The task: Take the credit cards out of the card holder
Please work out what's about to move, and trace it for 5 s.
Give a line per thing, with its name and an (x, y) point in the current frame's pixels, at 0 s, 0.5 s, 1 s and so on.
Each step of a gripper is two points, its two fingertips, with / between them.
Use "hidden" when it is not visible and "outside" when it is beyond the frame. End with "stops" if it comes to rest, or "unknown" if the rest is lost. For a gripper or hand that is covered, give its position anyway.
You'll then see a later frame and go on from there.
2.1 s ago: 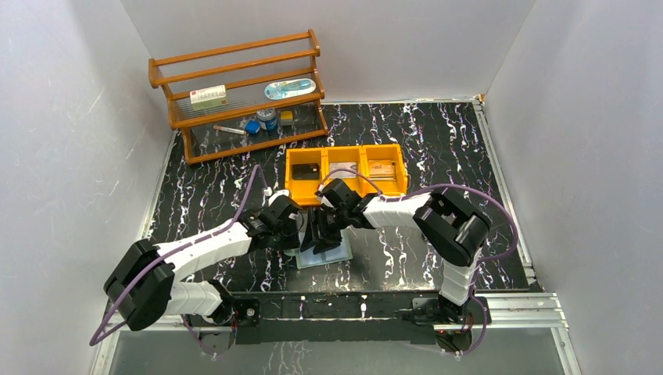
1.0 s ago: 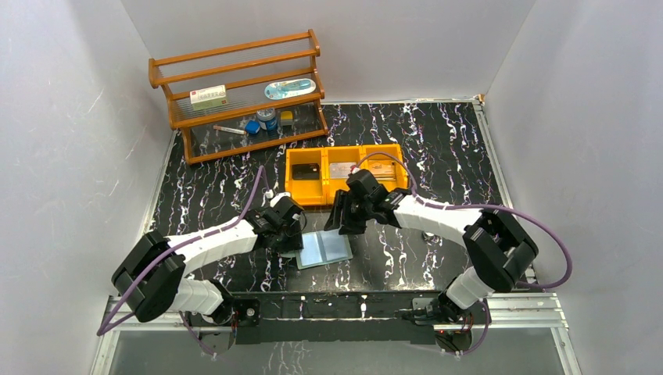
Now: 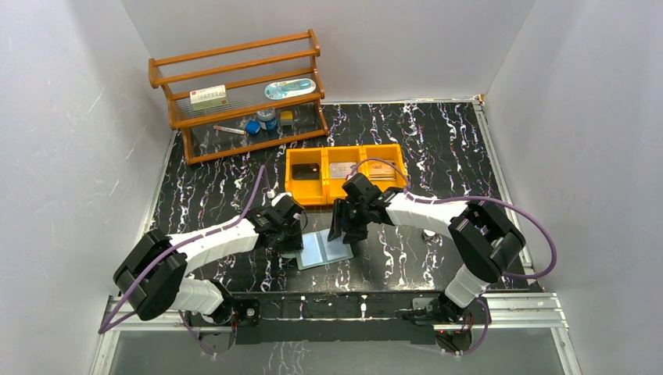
robot's right gripper: (329, 239)/(343, 241) (325, 241)/(338, 243) (328, 238)/(342, 240) (325, 242)/(339, 243) (309, 246)/(321, 248) (299, 243)/(310, 246) (300, 240)/(313, 243) (324, 235)/(340, 237) (324, 243)/(339, 244) (321, 245)/(335, 246) (311, 239)/(326, 240)

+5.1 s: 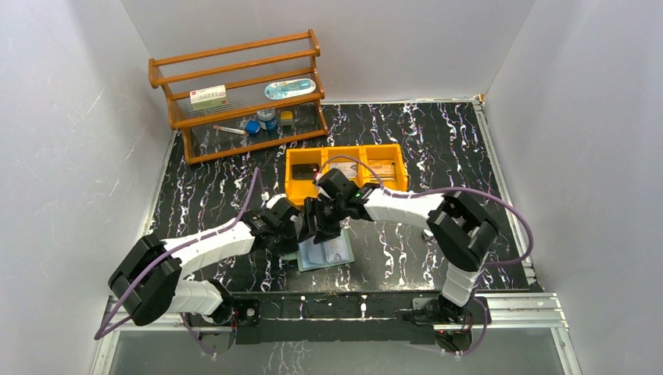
robot's left gripper: (288, 249)/(296, 248) (276, 242)/(290, 238) (307, 235)/(324, 231) (318, 244)/(331, 241) (321, 250)/(328, 248) stops
robot's right gripper: (299, 240)/(314, 242) (305, 246)/(315, 247) (336, 234)/(348, 237) (338, 246)/(346, 248) (340, 251)/(342, 251) stops

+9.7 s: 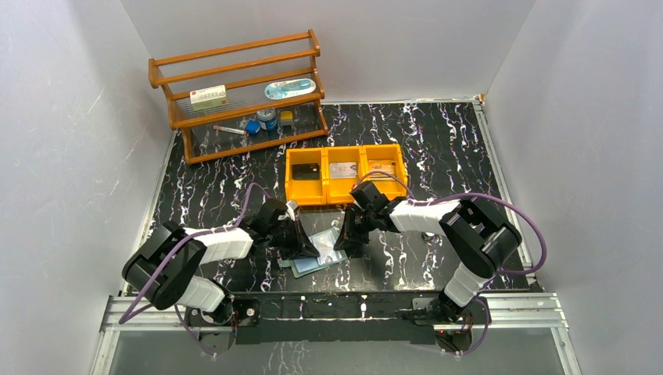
silver credit card: (324, 247) (322, 247) (322, 247) (322, 247) (321, 247) (320, 247) (320, 247) (318, 247) (315, 247) (310, 247) (309, 247)
robot's left gripper: (319, 254)/(320, 253) (313, 250)/(314, 250) (316, 253)/(318, 253) (318, 253)/(319, 252) (312, 249)/(313, 249) (308, 251)/(309, 251) (305, 253)/(306, 252) (306, 248)/(313, 246) (309, 250)/(316, 246) (304, 248)/(315, 244) (294, 248)/(307, 242)

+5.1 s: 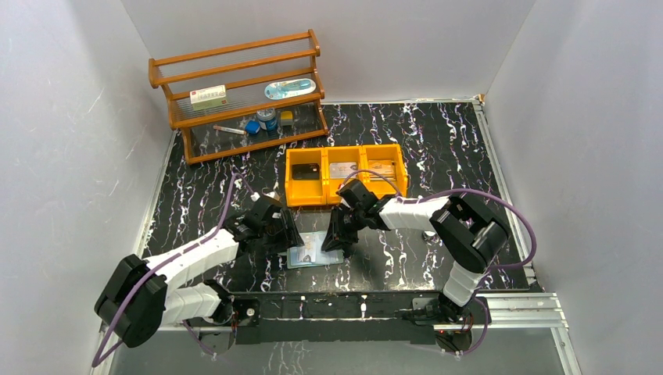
silver credit card: (309, 247) (309, 247) (309, 246) (310, 245) (308, 237) (306, 229) (305, 221) (317, 209) (323, 202) (323, 201) (335, 185)
robot's left gripper: (286, 248)/(302, 242) (291, 242)/(306, 238) (294, 246)/(310, 242) (306, 249)/(316, 245) (306, 247)/(307, 247) (298, 232)/(299, 232) (306, 221)/(307, 221) (321, 206)/(321, 206) (323, 204)/(324, 204) (314, 208)/(322, 204) (293, 214)/(313, 206)
robot's right gripper: (323, 247)/(326, 248) (319, 241)/(322, 242) (318, 244)/(322, 245) (318, 245)/(322, 247) (318, 245)/(321, 247) (314, 235)/(325, 238) (342, 192)/(357, 198) (324, 202)/(331, 206) (323, 202)/(324, 203) (324, 201)/(324, 201) (335, 184)/(335, 184)

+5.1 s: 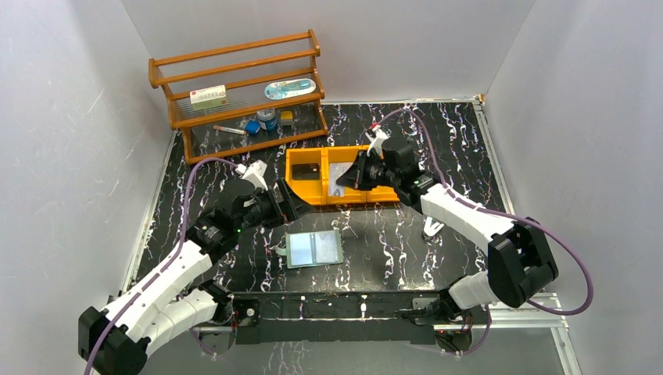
silver credit card: (339, 179) (348, 169) (341, 172) hidden hidden hidden hidden (342, 169) stops
robot's left gripper: (291, 214)/(312, 206) (273, 217)/(299, 209) (269, 220)/(295, 211) (268, 221)/(294, 213) (267, 222)/(293, 214) (268, 223)/(294, 214) (269, 224)/(296, 215) (283, 228)/(306, 220) (284, 243)/(306, 236) (285, 252)/(305, 247) (289, 258)/(299, 255)
robot's right gripper: (338, 181)/(338, 181) (350, 169)/(350, 169) (344, 166)/(344, 166) (345, 166)/(345, 166) (345, 169)/(345, 164) (343, 173)/(345, 163) (336, 166)/(341, 155) (331, 187)/(341, 185) (326, 239)/(335, 241) (325, 248)/(334, 250) (324, 246)/(333, 249)

